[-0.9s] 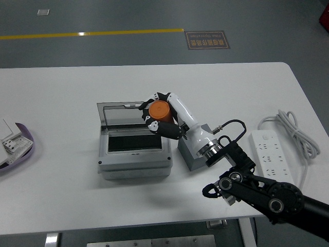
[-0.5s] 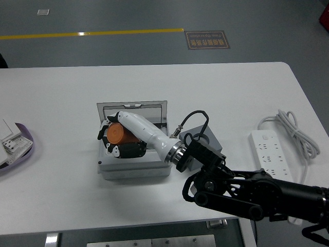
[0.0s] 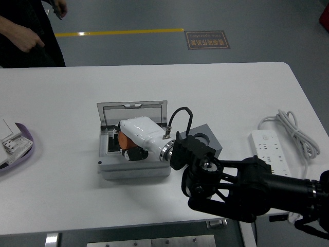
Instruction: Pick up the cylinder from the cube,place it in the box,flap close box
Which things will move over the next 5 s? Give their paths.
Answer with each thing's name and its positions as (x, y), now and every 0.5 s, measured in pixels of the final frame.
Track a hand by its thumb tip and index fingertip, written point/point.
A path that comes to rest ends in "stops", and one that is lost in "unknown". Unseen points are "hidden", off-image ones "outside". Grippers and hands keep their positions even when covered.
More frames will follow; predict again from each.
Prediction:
orange cylinder: (132, 140) (136, 141) (142, 143) stops
transparent hinged box lid: (133, 114) (133, 114) (133, 114) (133, 114) (133, 116) (134, 130) (134, 139) stops
white and black robot hand: (121, 151)/(114, 136) (124, 152)/(118, 127) (122, 149)/(117, 117) (112, 133)/(111, 94) (126, 131)/(124, 97) (129, 142)/(128, 112) (145, 125)/(146, 100) (186, 89)/(189, 69) (235, 66)/(241, 50) (264, 62)/(271, 50) (270, 61)/(277, 49)
human hand on the left: (44, 46)/(29, 51) (79, 60)/(76, 67) (100, 83)/(94, 101) (114, 100)/(99, 128) (114, 101)/(99, 128) (115, 106)/(98, 133) (93, 80)/(81, 102) outside outside outside outside
human hand on the right: (58, 12)/(62, 17) (121, 49)/(124, 55) (151, 84)/(166, 96) (150, 98)/(172, 113) (152, 96)/(172, 113) (152, 104)/(173, 118) (157, 86)/(169, 92) (81, 60)/(77, 65) outside outside outside

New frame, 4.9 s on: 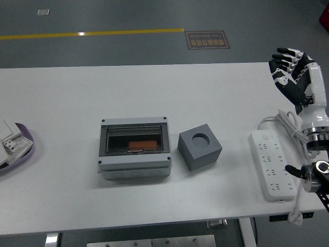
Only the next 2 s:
white and black robot hand: (270, 62)/(277, 50) (271, 59)/(278, 47) (269, 60)/(278, 47) (267, 61)/(276, 49) (263, 66)/(270, 54)

